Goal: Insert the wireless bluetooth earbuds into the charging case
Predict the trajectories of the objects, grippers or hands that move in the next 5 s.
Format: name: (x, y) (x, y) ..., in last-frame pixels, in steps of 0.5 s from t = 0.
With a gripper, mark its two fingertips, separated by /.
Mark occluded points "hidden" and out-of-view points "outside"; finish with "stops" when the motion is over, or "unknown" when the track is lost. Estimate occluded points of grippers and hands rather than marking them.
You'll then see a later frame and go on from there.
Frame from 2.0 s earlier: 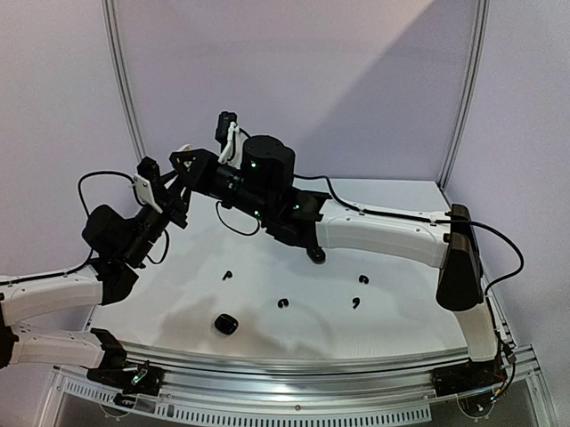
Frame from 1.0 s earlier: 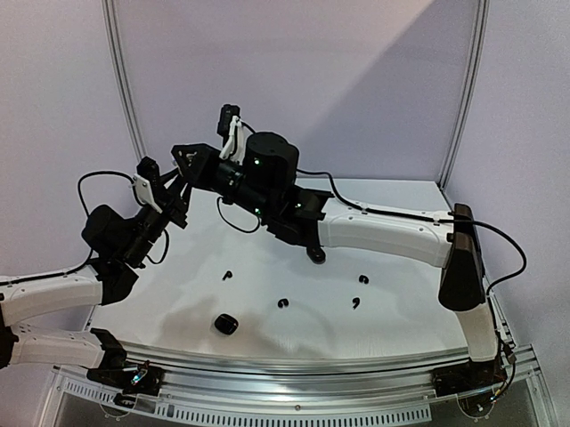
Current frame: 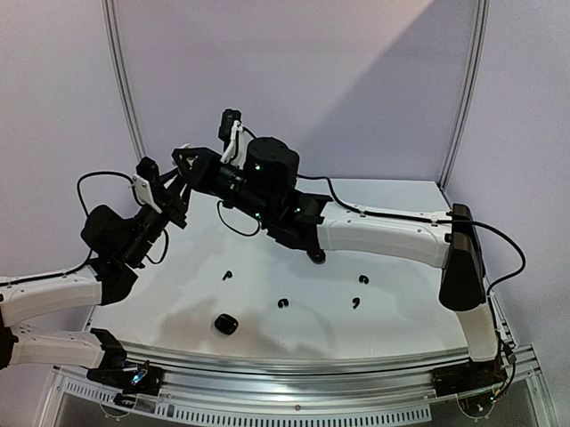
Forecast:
white charging case: (185, 160) (185, 160) (185, 160) (185, 160) (184, 158) (185, 159) (185, 160) (186, 161) (188, 163) (190, 166) (193, 169)
robot's left gripper: (186, 167)/(193, 171) (186, 167)/(194, 171) (186, 167)/(194, 171) (186, 167)/(194, 171) (186, 166)/(193, 170) (186, 166)/(193, 170) (185, 167)/(193, 171) (186, 167)/(193, 171) (187, 169)/(194, 173) (189, 172)/(196, 176) (193, 177)/(199, 180)
robot's right gripper: (175, 155)/(179, 157) (178, 155)/(182, 158) (178, 155)/(182, 157) (179, 153)/(183, 155) (180, 152)/(184, 155) (181, 152)/(185, 155) (182, 154)/(187, 158) (183, 154)/(188, 158) (185, 155)/(190, 160) (186, 157)/(193, 162) (189, 159)/(196, 164)

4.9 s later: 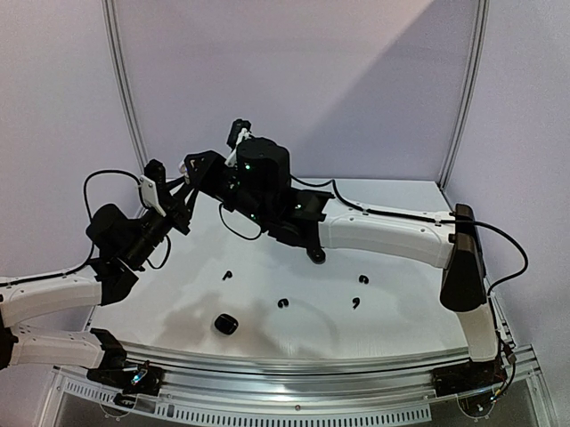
white charging case: (192, 169) (195, 172) (196, 173) (195, 174) (209, 201) (221, 243) (225, 241) (223, 228) (217, 218) (207, 218) (193, 223)
robot's left gripper: (192, 176)/(199, 180) (194, 179)/(201, 182) (195, 181)/(202, 185) (192, 181)/(199, 184) (207, 206)/(213, 215) (218, 243)/(220, 253) (221, 240)/(223, 251) (218, 220)/(220, 230) (215, 220)/(211, 226) (214, 214)/(212, 214) (192, 233)/(195, 229)
robot's right gripper: (189, 159)/(195, 164) (191, 162)/(198, 166) (194, 164)/(203, 170) (194, 163)/(205, 167) (215, 136)/(233, 138) (201, 203)/(215, 200) (209, 237)/(220, 233) (229, 203)/(252, 195) (215, 206)/(230, 194) (218, 211)/(236, 200) (271, 180)/(296, 177)

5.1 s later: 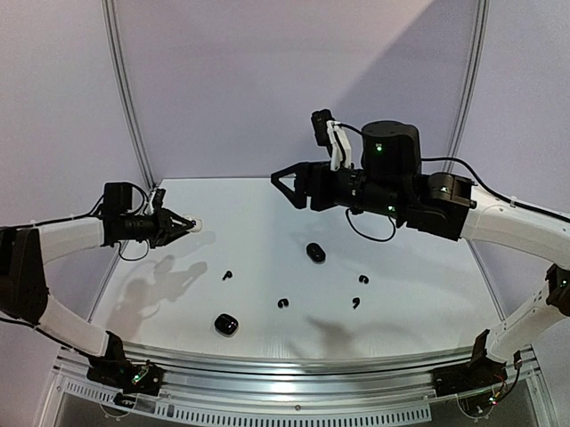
white charging case: (191, 224) (192, 227) (195, 245) stops
robot's left gripper: (189, 229)/(191, 224) (188, 234)/(191, 228) (191, 250)/(196, 237) (181, 258)/(194, 232) (158, 237)/(179, 217) (152, 226)/(176, 226) (150, 230)/(173, 228) (151, 232)/(174, 229) (150, 231)/(173, 229) (177, 206)/(182, 219) (205, 198)/(204, 205)
robot's right gripper: (273, 178)/(297, 175) (289, 195)/(313, 192) (290, 205)/(315, 205) (294, 202)/(320, 203) (265, 211)/(290, 204) (220, 335)/(235, 302) (219, 335)/(239, 305) (222, 337)/(237, 315) (224, 331)/(234, 317) (225, 232)/(236, 210) (222, 207)/(229, 182)

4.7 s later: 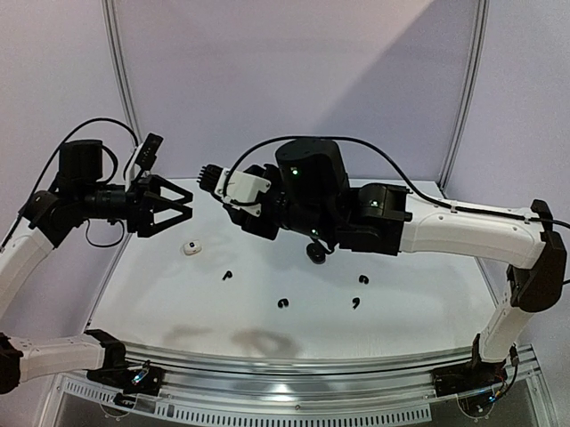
glossy black charging case: hidden hidden hidden (215, 197) (212, 201) (208, 205) (207, 207) (207, 208) (207, 208) (204, 207) (205, 217)
robot's left gripper: (192, 198)/(190, 213) (215, 201)/(215, 206) (216, 197)/(215, 199) (198, 198)/(198, 206) (201, 204)/(200, 214) (202, 207)/(201, 217) (204, 209)/(201, 228) (205, 214)/(203, 227) (205, 215)/(204, 224) (202, 211)/(200, 222) (202, 219)/(202, 232)
robot's right gripper: (225, 206)/(235, 181) (220, 208)/(225, 182) (219, 209)/(225, 183) (222, 212)/(238, 168) (211, 221)/(217, 196) (212, 216)/(214, 208) (213, 221)/(214, 212) (214, 221)/(216, 211) (214, 222)/(217, 209) (210, 220)/(216, 199) (208, 226)/(213, 206)

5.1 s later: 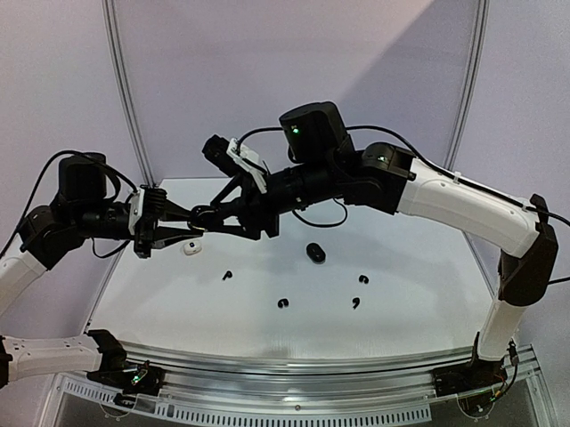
glossy black charging case: (206, 218) (209, 227) (211, 233) (211, 234) (210, 235) (209, 237) (209, 241) (210, 246) (209, 241) (209, 236) (207, 233)
robot's left gripper: (202, 220)/(202, 233) (204, 230)/(203, 243) (207, 240)/(206, 251) (208, 239)/(209, 248) (207, 238)/(207, 248) (207, 240)/(207, 250) (206, 242)/(206, 254) (206, 251)/(205, 263) (205, 247)/(204, 259) (205, 246)/(204, 257) (204, 240)/(203, 251)
robot's right gripper: (208, 225)/(213, 206) (207, 222)/(214, 202) (205, 210)/(213, 189) (274, 155)/(295, 152) (208, 228)/(223, 193) (208, 242)/(224, 204) (210, 246)/(225, 208) (210, 234)/(228, 197) (206, 229)/(224, 192) (198, 204)/(216, 173) (207, 214)/(222, 183)

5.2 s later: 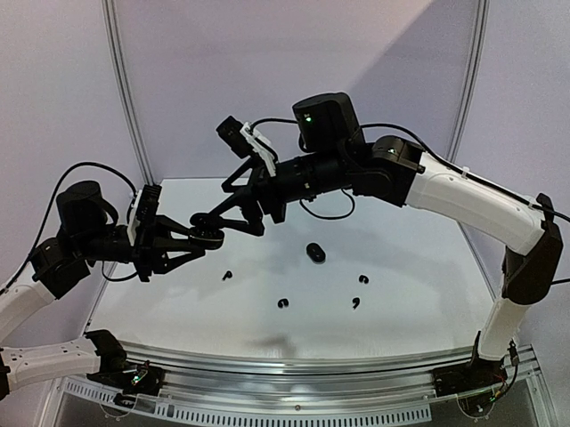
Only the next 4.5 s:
glossy black charging case: (207, 232) (207, 234) (208, 238) (207, 241) (203, 240) (194, 234) stops
robot's left gripper: (204, 240)/(203, 251) (205, 242)/(204, 253) (205, 244)/(205, 257) (206, 251)/(205, 261) (202, 251)/(201, 260) (192, 244)/(192, 252) stops
robot's right gripper: (210, 219)/(224, 188) (211, 230)/(227, 200) (211, 235)/(226, 206) (202, 212)/(217, 185) (314, 149)/(345, 157) (347, 225)/(384, 234) (351, 273)/(372, 273) (352, 291)/(372, 291) (350, 295)/(362, 295) (349, 298)/(361, 297)

